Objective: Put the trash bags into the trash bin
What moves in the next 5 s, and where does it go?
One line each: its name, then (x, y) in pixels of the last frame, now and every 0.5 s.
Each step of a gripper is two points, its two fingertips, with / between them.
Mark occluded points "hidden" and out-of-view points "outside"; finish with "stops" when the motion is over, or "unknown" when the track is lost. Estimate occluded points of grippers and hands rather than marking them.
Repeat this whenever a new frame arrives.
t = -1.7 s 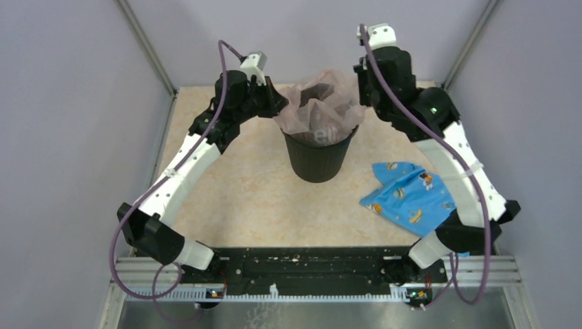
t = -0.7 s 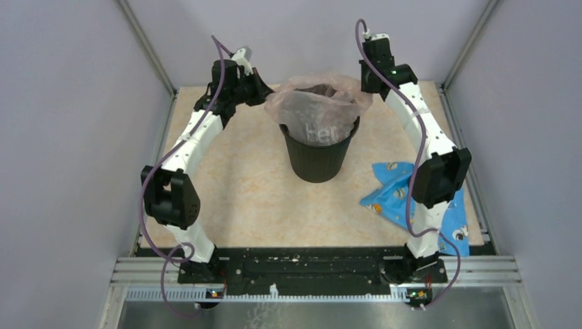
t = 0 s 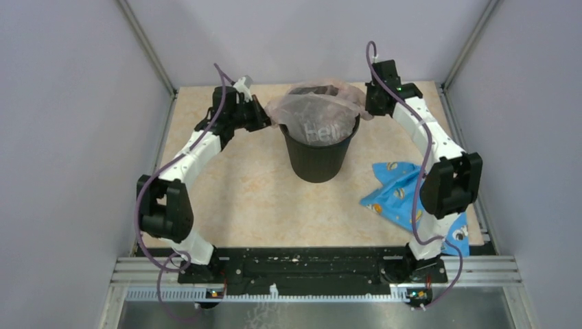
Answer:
translucent pink trash bag: (318, 111) (318, 112) (318, 112) (317, 113) (316, 114) (317, 113) (317, 115) (317, 118) (317, 120) stops
robot's left gripper: (276, 121)/(276, 121) (274, 117)/(274, 117) (275, 118)/(275, 118) (275, 118)/(275, 118) (275, 118)/(275, 118) (276, 119)/(276, 119) (276, 124)/(276, 124) (272, 123)/(272, 123) (267, 115)/(267, 115) (265, 124)/(265, 124) (269, 143)/(269, 143)
robot's right gripper: (371, 112)/(372, 112) (376, 105)/(392, 107) (345, 102)/(362, 97) (323, 101)/(337, 92) (322, 106)/(323, 106) (333, 122)/(334, 122) (334, 147)/(334, 147) (336, 157)/(336, 157) (339, 156)/(340, 155) (342, 157)/(343, 157) (345, 156)/(346, 156)

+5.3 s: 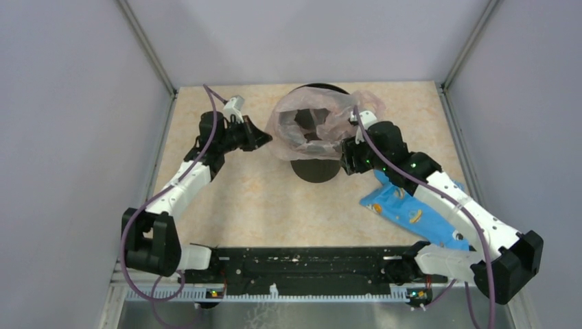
robot's left gripper: (271, 137)/(271, 137) (270, 124)/(270, 124) (270, 117)/(270, 117) (271, 118)/(271, 118) (274, 116)/(274, 116) (274, 114)/(274, 114) (274, 114)/(274, 114) (274, 114)/(274, 114) (275, 119)/(275, 119) (276, 123)/(276, 123) (282, 106)/(282, 106)
robot's right gripper: (340, 161)/(354, 156) (345, 135)/(369, 127) (328, 101)/(350, 92) (340, 83)/(347, 81) (332, 91)/(354, 86) (351, 95)/(378, 92) (365, 120)/(379, 122) (373, 129)/(373, 129) (366, 136)/(366, 137) (362, 139)/(375, 141) (373, 110)/(396, 113)

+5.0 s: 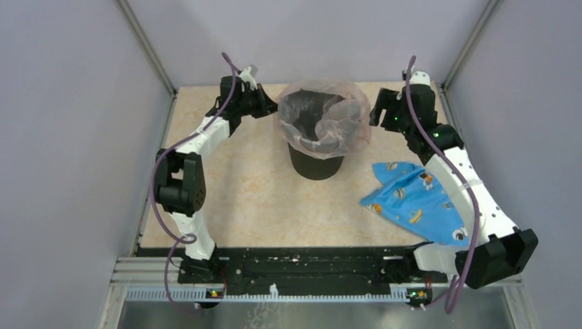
translucent pink trash bag: (324, 118) (326, 122) (328, 127) (314, 130) (302, 130) stops
black trash bin: (317, 130) (318, 130) (322, 133) (311, 136) (301, 138) stops
robot's left gripper: (281, 108)/(281, 108) (302, 93)/(302, 93) (311, 94)/(312, 94) (302, 78)/(311, 78) (284, 74)/(297, 73) (296, 73)/(306, 74) (301, 73)/(312, 75) (301, 71)/(311, 73) (291, 68)/(305, 70) (280, 70)/(293, 73) (279, 78)/(292, 81)
robot's right gripper: (373, 113)/(395, 117) (364, 86)/(388, 90) (379, 100)/(391, 111) (350, 124)/(356, 133) (352, 132)/(359, 142) (346, 106)/(357, 110) (335, 108)/(350, 107) (331, 111)/(347, 108) (334, 113)/(340, 112) (344, 109)/(346, 109) (342, 109)/(344, 109)

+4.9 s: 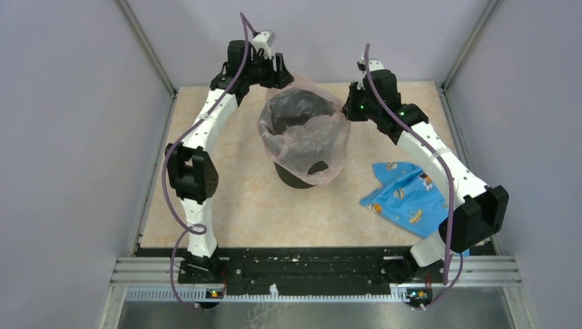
translucent pink trash bag: (304, 130) (305, 133) (303, 136) (302, 136) (302, 136) (302, 139) (307, 133) (309, 132) (312, 135) (311, 137) (313, 140)
robot's left gripper: (280, 76)/(293, 78) (283, 84)/(284, 84) (282, 101)/(282, 101) (280, 102)/(280, 102) (279, 109)/(279, 109) (274, 116)/(274, 116) (275, 134)/(275, 134) (269, 147)/(269, 147) (262, 147)/(262, 147) (254, 148)/(254, 148) (257, 156)/(257, 156)
robot's right gripper: (343, 109)/(345, 109) (341, 110)/(343, 110) (339, 116)/(345, 117) (350, 120)/(370, 121) (341, 159)/(357, 158) (331, 163)/(339, 165) (337, 128)/(341, 130) (345, 147)/(348, 147) (361, 148)/(362, 149) (369, 149)/(370, 149) (370, 155)/(370, 155)

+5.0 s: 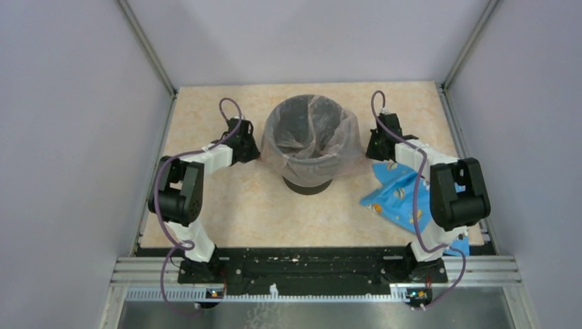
translucent pink trash bag: (313, 140) (316, 140) (317, 140) (317, 141) (318, 141) (326, 143) stops
black trash bin: (307, 143) (312, 139) (312, 139) (312, 139) (312, 139) (321, 141) (328, 143) stops
robot's left gripper: (257, 156)/(257, 156) (259, 155)/(259, 155) (254, 150)/(259, 148) (250, 146)/(258, 142) (272, 142)/(275, 141) (289, 166)/(292, 165) (289, 169)/(294, 168) (282, 163)/(288, 162) (279, 162)/(284, 161) (282, 165)/(287, 164) (283, 165)/(287, 164)
robot's right gripper: (370, 155)/(370, 156) (376, 157)/(377, 157) (376, 152)/(384, 155) (380, 134)/(395, 140) (352, 99)/(375, 102) (317, 122)/(341, 117) (321, 141)/(345, 134) (321, 154)/(343, 147) (319, 158)/(340, 151) (318, 162)/(338, 156) (319, 166)/(338, 160)

